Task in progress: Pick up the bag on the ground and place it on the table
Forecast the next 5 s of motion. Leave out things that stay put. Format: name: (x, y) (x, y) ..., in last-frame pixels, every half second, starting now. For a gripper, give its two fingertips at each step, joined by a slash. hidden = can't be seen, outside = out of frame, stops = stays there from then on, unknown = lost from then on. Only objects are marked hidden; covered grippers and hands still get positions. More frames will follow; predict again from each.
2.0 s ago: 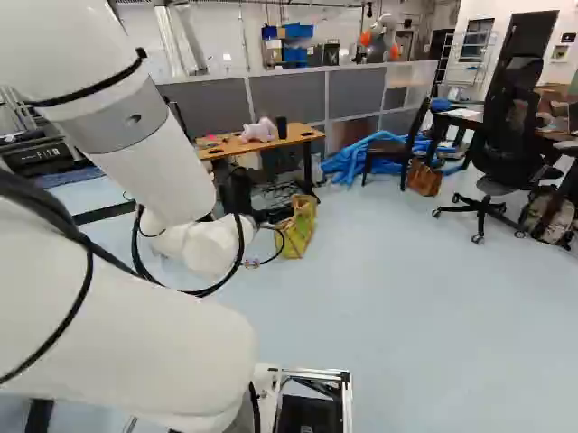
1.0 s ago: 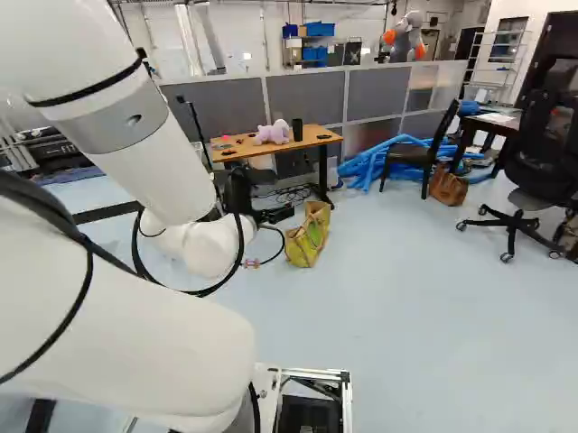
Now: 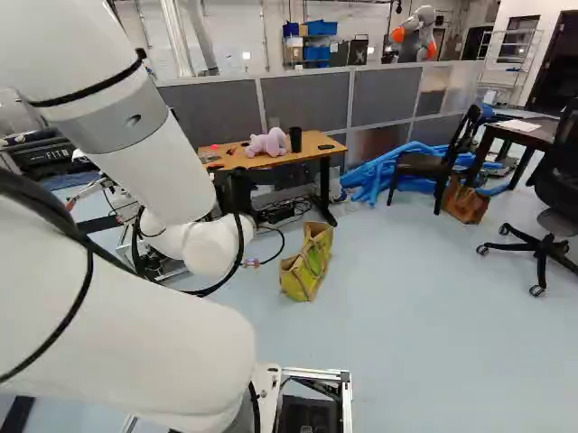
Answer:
yellow-green burlap tote bag: (306, 262) (303, 277) (298, 290) (293, 301) (288, 315) (288, 322) stops
black two-finger gripper: (255, 206)/(293, 210) (255, 206)/(293, 210) (255, 206)/(293, 210) (255, 206)/(293, 210) (255, 206)/(293, 210) (256, 205)/(294, 208) (260, 204)/(297, 208) (263, 211)/(298, 216) (264, 220)/(298, 226) (265, 230)/(299, 236) (266, 238)/(300, 244)

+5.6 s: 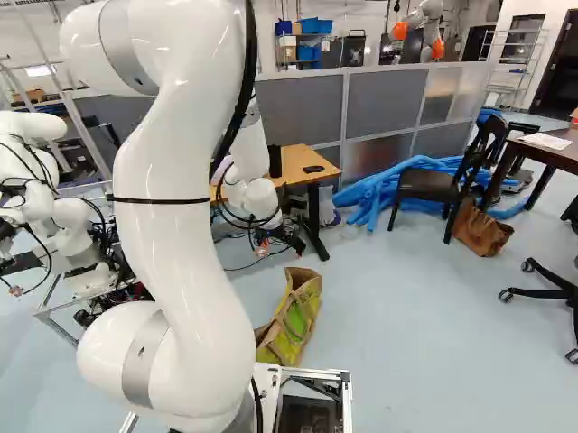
black two-finger gripper: (268, 248)/(301, 254) (269, 254)/(301, 261) (270, 260)/(302, 267) (271, 265)/(302, 272) (273, 271)/(302, 278) (273, 278)/(303, 285) (274, 283)/(304, 290) (275, 287)/(304, 294) (275, 292)/(304, 299) (276, 297)/(305, 303) (277, 302)/(305, 308)

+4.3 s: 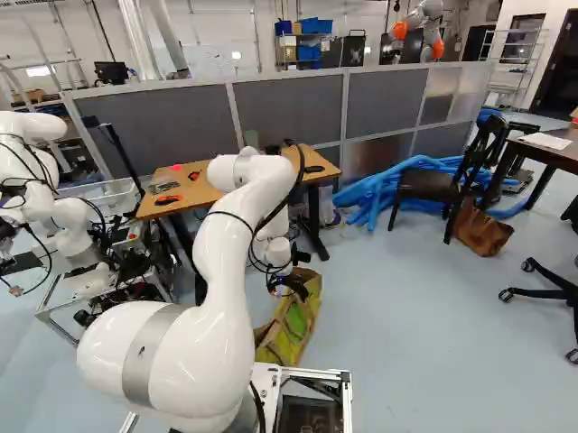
yellow-green burlap tote bag: (288, 322) (288, 322) (288, 322) (288, 322) (288, 322) (289, 322) (289, 320) (288, 318) (288, 315) (288, 309) (287, 303)
black two-finger gripper: (275, 295)/(304, 301) (276, 300)/(305, 307) (277, 305)/(305, 310) (278, 309)/(304, 314) (282, 310)/(299, 314) (285, 312)/(294, 313) (286, 310)/(292, 311) (286, 306)/(292, 307) (286, 302)/(292, 303) (286, 297)/(291, 298) (285, 292)/(290, 293)

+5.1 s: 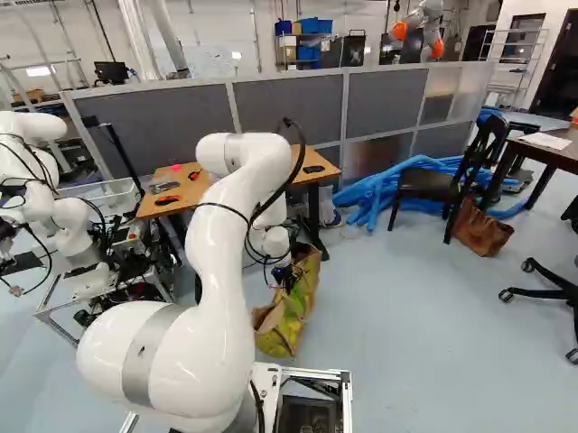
yellow-green burlap tote bag: (287, 302) (287, 297) (286, 291) (287, 282) (287, 271) (287, 262) (287, 254) (288, 247) (289, 240) (289, 235) (288, 229)
black two-finger gripper: (284, 291)/(290, 292) (284, 287)/(290, 287) (284, 280)/(289, 281) (285, 272)/(290, 273) (285, 263)/(291, 264) (285, 255)/(291, 256) (286, 247)/(291, 248) (288, 239)/(293, 240) (289, 230)/(295, 231) (290, 221)/(295, 222) (290, 213)/(295, 214)

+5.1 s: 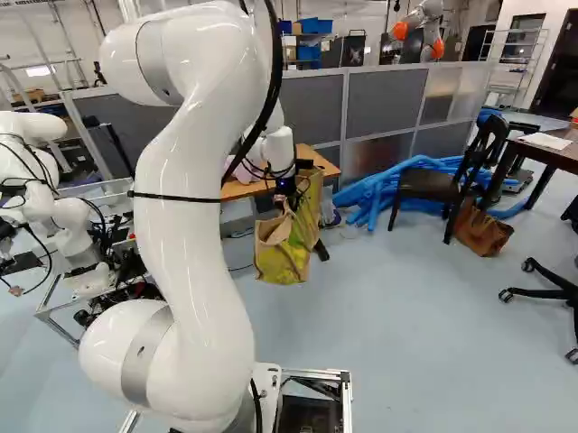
yellow-green burlap tote bag: (288, 228) (286, 223) (284, 218) (282, 210) (280, 201) (279, 194) (278, 190) (277, 189) (274, 180) (271, 171) (268, 162)
black two-finger gripper: (290, 211)/(295, 212) (289, 203)/(294, 204) (287, 196)/(293, 197) (286, 186)/(291, 187) (284, 177)/(289, 178) (282, 169)/(287, 169) (281, 164)/(286, 165) (280, 162)/(286, 163) (278, 151)/(284, 152) (275, 139)/(281, 140) (272, 127)/(279, 128)

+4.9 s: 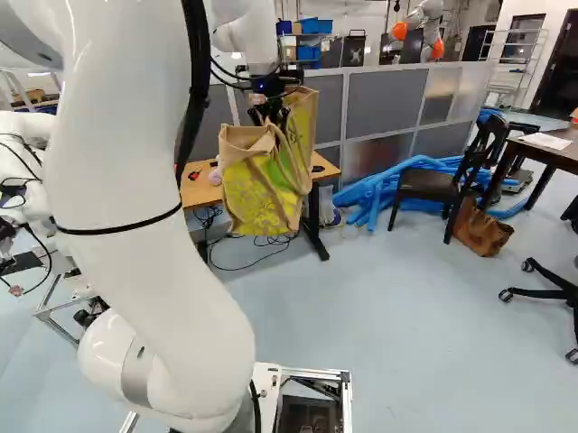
yellow-green burlap tote bag: (268, 164) (265, 153) (260, 143) stops
black two-finger gripper: (273, 129)/(279, 130) (270, 117)/(276, 118) (266, 105)/(273, 106) stops

